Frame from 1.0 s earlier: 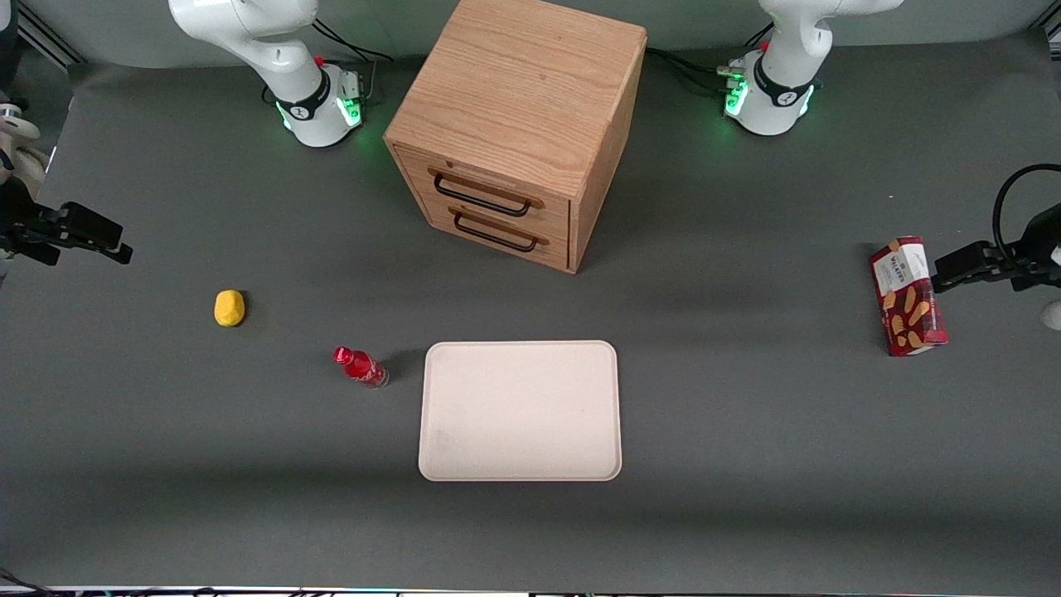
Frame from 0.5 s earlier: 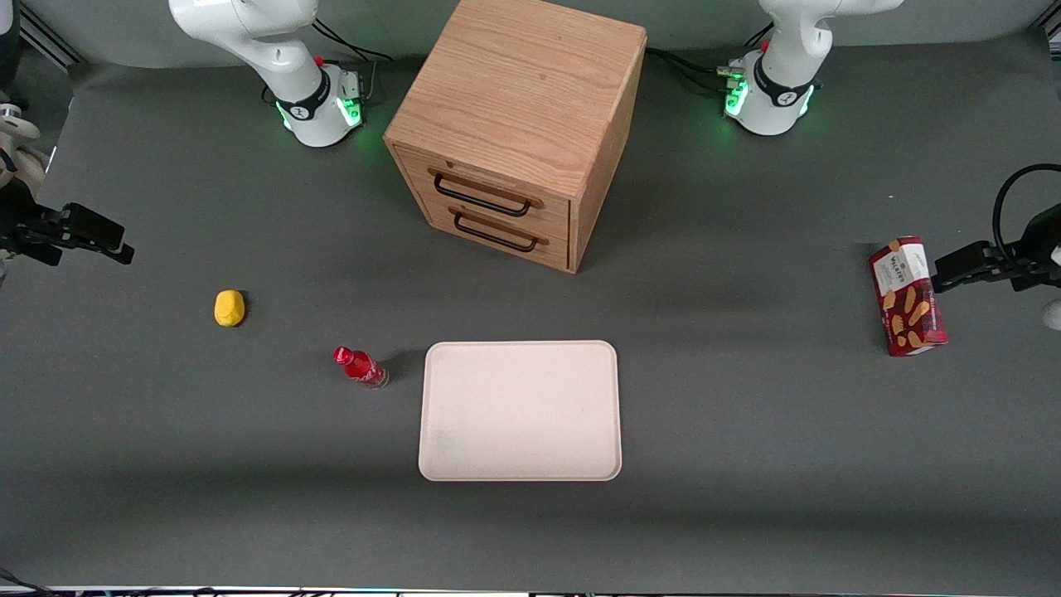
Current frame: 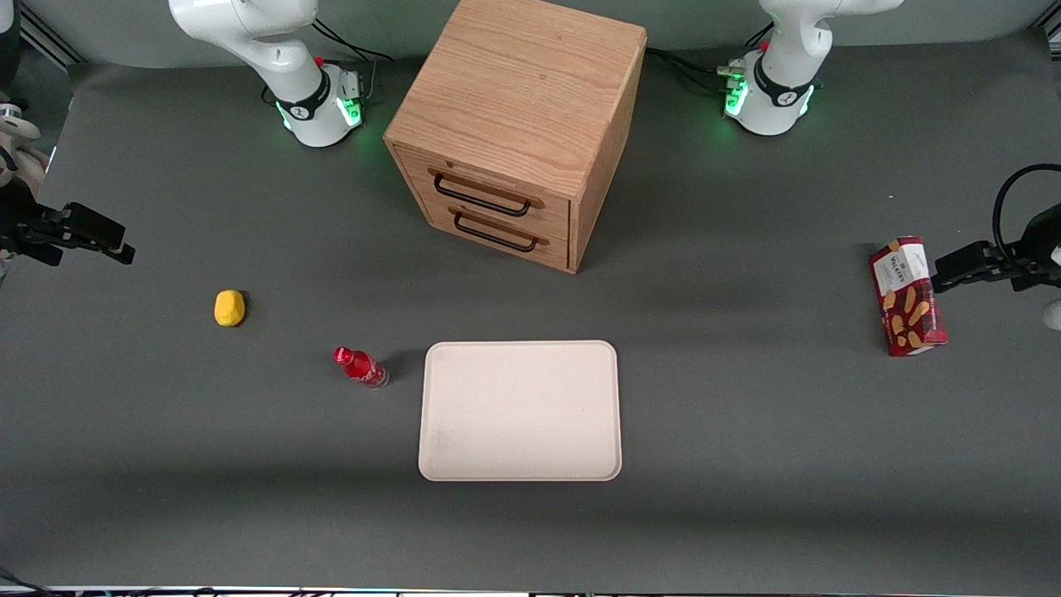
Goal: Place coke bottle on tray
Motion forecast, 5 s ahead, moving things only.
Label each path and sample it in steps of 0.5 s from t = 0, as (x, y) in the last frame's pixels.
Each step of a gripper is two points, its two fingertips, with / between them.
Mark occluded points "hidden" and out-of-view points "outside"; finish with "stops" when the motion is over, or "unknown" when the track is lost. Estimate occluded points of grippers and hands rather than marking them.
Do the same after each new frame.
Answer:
red coke bottle: (363, 368) (363, 368) (363, 368) (363, 368) (363, 368) (363, 368) (363, 368) (363, 368) (350, 355) (329, 335) (321, 318)
gripper: (65, 260)/(131, 259) (141, 297)/(210, 291) (233, 315)/(301, 311) (245, 309)/(309, 308) (277, 344)/(334, 343) (303, 366)/(354, 366) (314, 364)/(362, 364) (323, 364)/(360, 364) (335, 365)/(351, 365) (314, 352)/(332, 352) (258, 301)/(279, 300)

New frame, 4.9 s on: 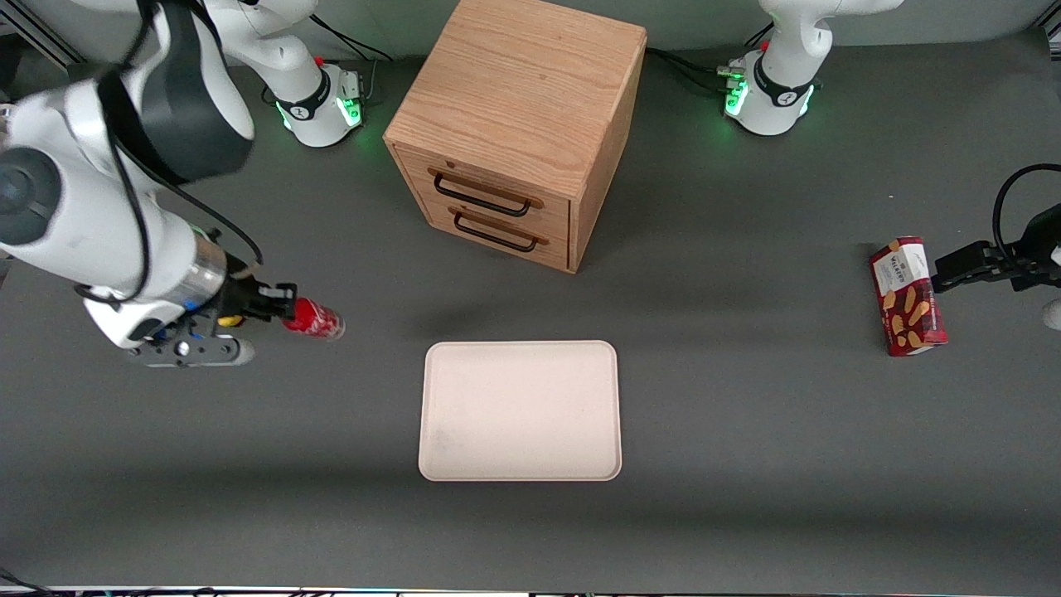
red coke bottle: (312, 318) (359, 318) (407, 317) (428, 336) (432, 394) (436, 423) stops
gripper: (271, 315)/(291, 315) (233, 280)/(255, 280) (341, 305)/(363, 307) (397, 318)/(418, 321) (397, 395)/(416, 398) (414, 426)/(432, 429) (416, 425)/(433, 428) (382, 396)/(431, 406) (264, 257)/(331, 270) (126, 235)/(194, 237) (93, 238)/(158, 234)

